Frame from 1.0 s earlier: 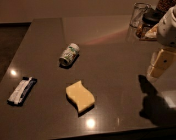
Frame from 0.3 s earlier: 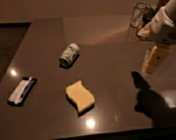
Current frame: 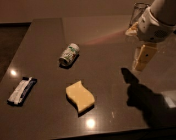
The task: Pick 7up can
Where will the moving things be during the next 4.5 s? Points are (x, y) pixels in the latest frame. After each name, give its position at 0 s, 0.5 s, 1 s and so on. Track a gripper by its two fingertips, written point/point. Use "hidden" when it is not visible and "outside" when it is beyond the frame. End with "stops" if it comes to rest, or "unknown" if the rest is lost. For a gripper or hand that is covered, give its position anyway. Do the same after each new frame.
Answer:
white and green 7up can: (69, 54) (69, 54) (69, 54) (69, 54) (69, 54) (69, 54) (69, 54) (71, 53) (70, 46) (68, 39)
robot gripper: (126, 34)/(136, 70) (101, 34)/(118, 68) (79, 34)/(101, 65) (61, 37)/(89, 61) (55, 44)/(86, 63) (54, 50)/(85, 65) (58, 53)/(85, 65) (63, 52)/(80, 61) (63, 45)/(76, 54) (61, 38)/(73, 48)

